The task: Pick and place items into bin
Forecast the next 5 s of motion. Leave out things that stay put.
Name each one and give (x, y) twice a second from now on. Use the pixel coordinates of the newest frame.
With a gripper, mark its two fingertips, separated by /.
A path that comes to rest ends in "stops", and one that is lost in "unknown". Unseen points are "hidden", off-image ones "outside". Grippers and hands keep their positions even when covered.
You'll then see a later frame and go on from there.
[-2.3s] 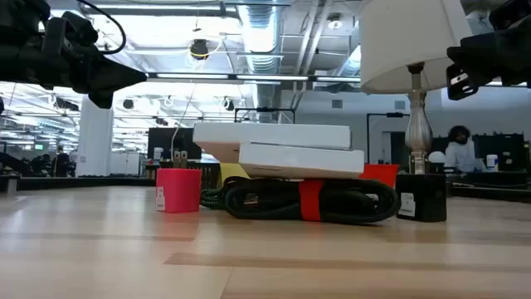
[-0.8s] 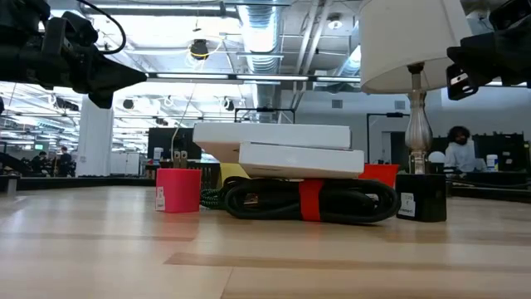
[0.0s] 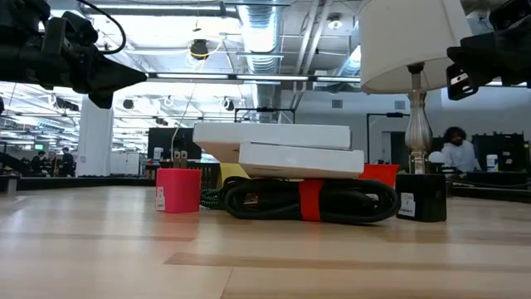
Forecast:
robot's right gripper: (460, 46)/(448, 53) (460, 46)/(448, 53) (460, 38)/(448, 45) (468, 58)/(447, 71) (479, 115)/(444, 130) (465, 142)/(439, 156) (486, 169)/(451, 177) (483, 210)/(446, 209) (470, 207)/(432, 205) (459, 193)/(419, 190) (456, 189)/(416, 186)

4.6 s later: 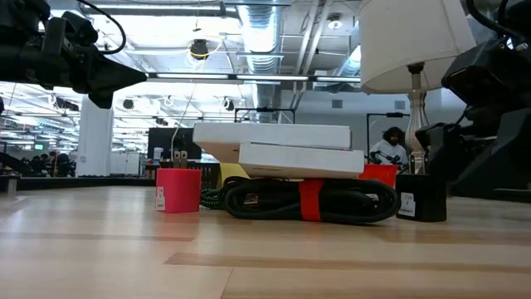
black plug adapter: (421, 197) (421, 197) (421, 197) (421, 197) (421, 197) (422, 197) (423, 197) (424, 197) (426, 195) (421, 191) (408, 185)
robot's right gripper: (456, 190)/(417, 187) (456, 189)/(416, 186) (456, 189)/(416, 186) (455, 189)/(415, 185) (448, 181)/(408, 177) (447, 180)/(407, 177) (445, 177)/(406, 174) (442, 213)/(399, 206) (440, 209)/(402, 203) (429, 193)/(397, 191) (408, 185)/(390, 185)

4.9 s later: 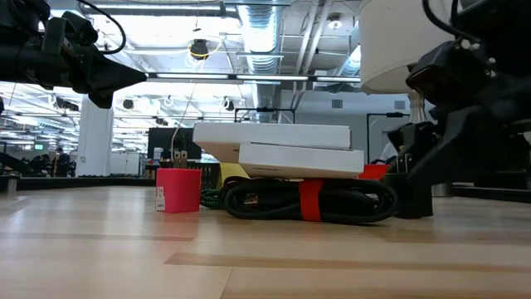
black plug adapter: (408, 194) (406, 152) (380, 138) (359, 132) hidden hidden hidden hidden hidden hidden hidden
robot's right gripper: (407, 185)/(387, 185) (400, 142)/(384, 145) (351, 114)/(350, 114) (347, 127)/(350, 127) (348, 129)/(351, 129) (348, 129)/(351, 129) (348, 130)/(351, 131) (386, 158)/(382, 160) (421, 171)/(413, 174) stops

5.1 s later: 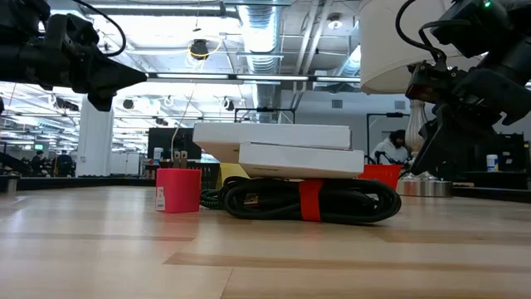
robot's left gripper: (144, 78)/(144, 78) (113, 76)/(113, 76) (115, 88)/(112, 86) (121, 106)/(103, 86) (99, 112)/(74, 88) (97, 112)/(67, 93) (116, 122)/(79, 114) (149, 115)/(111, 110) (164, 111)/(128, 107) (173, 113)/(133, 109) (183, 127)/(142, 121)

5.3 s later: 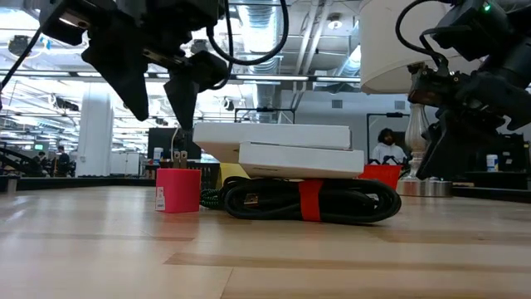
robot's left gripper: (189, 128)/(149, 121) (194, 142)/(152, 135) (197, 151)/(156, 144) (202, 152)/(160, 145) (202, 153)/(160, 145) (202, 165)/(159, 159) (200, 170)/(156, 163) (201, 170)/(156, 163) (202, 170)/(158, 163) (203, 170)/(159, 163) (200, 186)/(156, 180)
robot's right gripper: (426, 176)/(420, 179) (429, 178)/(422, 180) (431, 180)/(424, 182) (433, 182)/(426, 184) stops

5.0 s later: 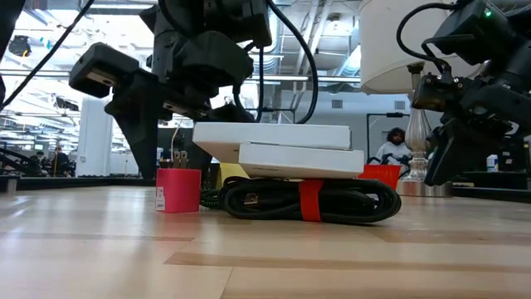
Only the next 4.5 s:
pink plug adapter: (178, 189) (176, 189) (173, 189) (169, 179) (164, 169) (159, 159) (193, 120) (227, 81) (259, 50) (285, 25)
robot's left gripper: (200, 186)/(156, 180) (202, 185)/(157, 179) (198, 182)/(160, 174) (196, 183)/(168, 178) (189, 179)/(163, 176) (175, 149)/(151, 146) (188, 122)/(171, 122) (234, 73)/(224, 76) (274, 34)/(269, 37) (289, 8)/(285, 11)
robot's right gripper: (436, 184)/(428, 185) (436, 184)/(428, 185) (436, 184)/(428, 185) (435, 184)/(428, 185) (435, 184)/(428, 185) (434, 183)/(427, 185) (434, 184)/(427, 185) (434, 184)/(427, 185) (387, 149)/(385, 153) (354, 103)/(353, 109)

